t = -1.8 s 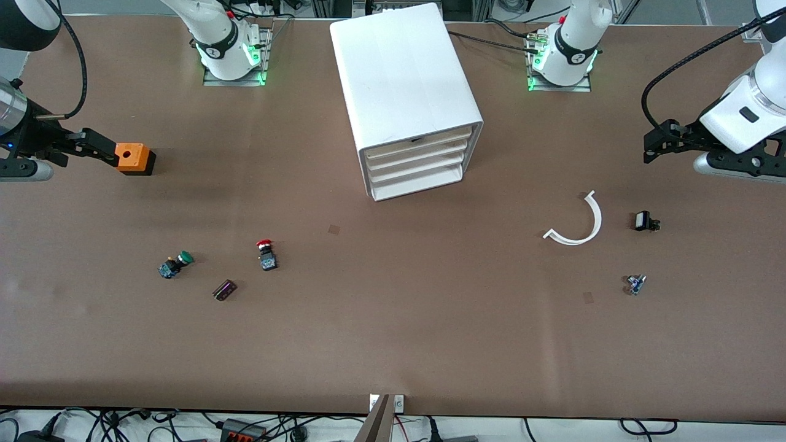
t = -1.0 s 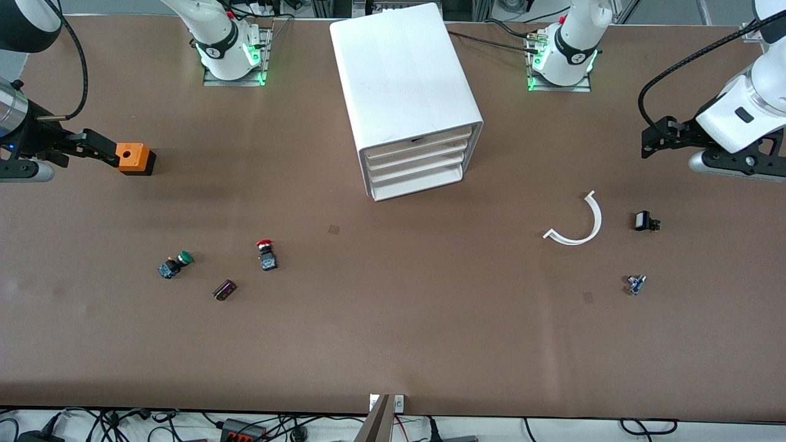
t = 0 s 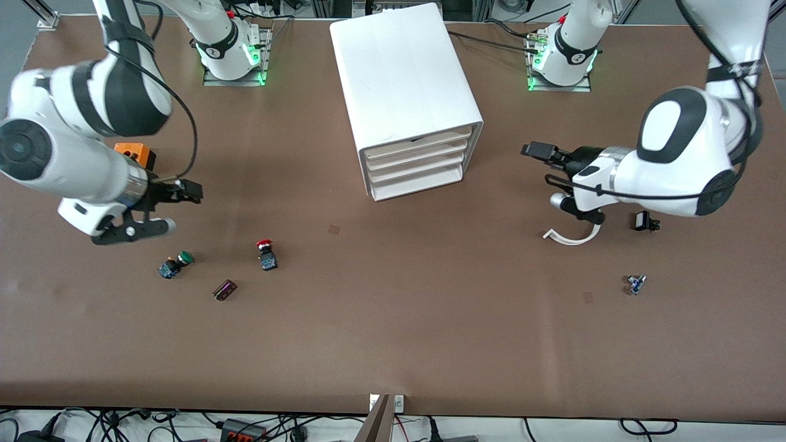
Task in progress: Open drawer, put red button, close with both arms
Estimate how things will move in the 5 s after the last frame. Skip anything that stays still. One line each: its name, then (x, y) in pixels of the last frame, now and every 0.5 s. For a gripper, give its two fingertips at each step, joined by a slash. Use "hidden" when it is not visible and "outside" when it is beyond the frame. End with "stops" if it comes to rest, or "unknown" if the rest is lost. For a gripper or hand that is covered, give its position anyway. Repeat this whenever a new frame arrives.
white drawer: (407, 96) (407, 96) (407, 96) (407, 96) (407, 96) (411, 112) (419, 143) (424, 160) stops
robot's left gripper: (523, 150)/(549, 163) (478, 168)/(486, 184) (449, 159)/(451, 174) (436, 150)/(438, 161) (430, 143)/(431, 149) (434, 154)/(434, 156) (449, 188)/(449, 189) (463, 206)/(464, 215) (506, 207)/(517, 223) (541, 193)/(567, 208) (597, 183)/(635, 197)
robot's right gripper: (154, 207)/(196, 200) (204, 247)/(241, 238) (233, 256)/(266, 246) (246, 256)/(278, 246) (253, 259)/(284, 250) (260, 260)/(274, 256) (256, 280)/(272, 275) (306, 256)/(321, 248) (366, 219)/(382, 211) (411, 189)/(426, 183) (418, 192)/(433, 185)

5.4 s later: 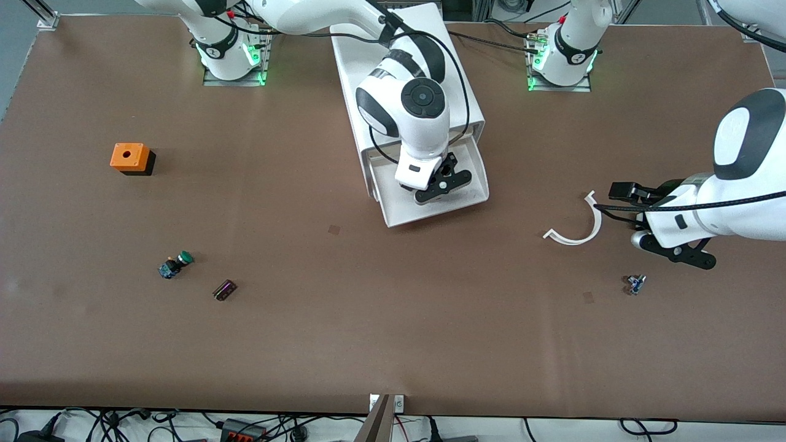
white drawer: (424, 160) (424, 160) (424, 160) (424, 160) (424, 160) (421, 150) (411, 111) (407, 97) stops
robot's left gripper: (613, 194)/(654, 207) (609, 196)/(650, 209) (601, 205)/(643, 213) (522, 229)/(562, 224) (450, 238)/(484, 228) (426, 221)/(459, 211) (410, 178)/(443, 170) (405, 166)/(438, 158) (425, 189)/(459, 180) (523, 213)/(564, 206) (616, 201)/(665, 203)
robot's right gripper: (420, 189)/(434, 183) (413, 192)/(441, 180) (360, 222)/(400, 212) (238, 263)/(280, 264) (149, 259)/(192, 265) (99, 233)/(143, 241) (49, 208)/(96, 212) (54, 197)/(102, 199) (65, 169)/(111, 170) (70, 166)/(115, 168) (71, 165)/(116, 167)

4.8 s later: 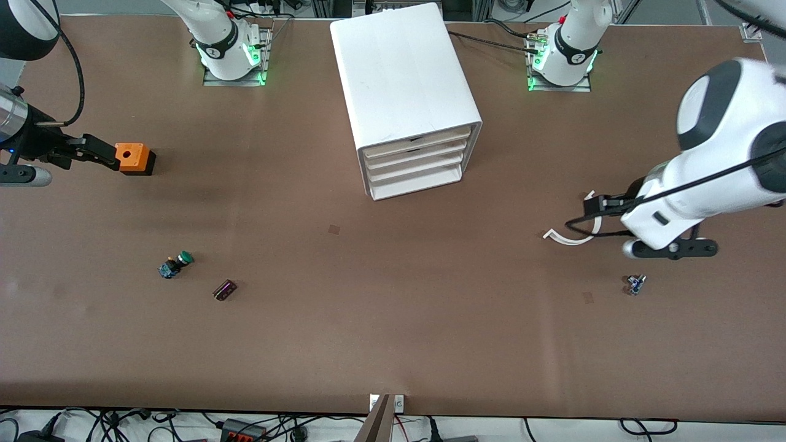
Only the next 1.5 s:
robot's left gripper: (589, 212)/(635, 210) (658, 192)/(708, 193) (658, 161)/(708, 160) (653, 162)/(703, 162)

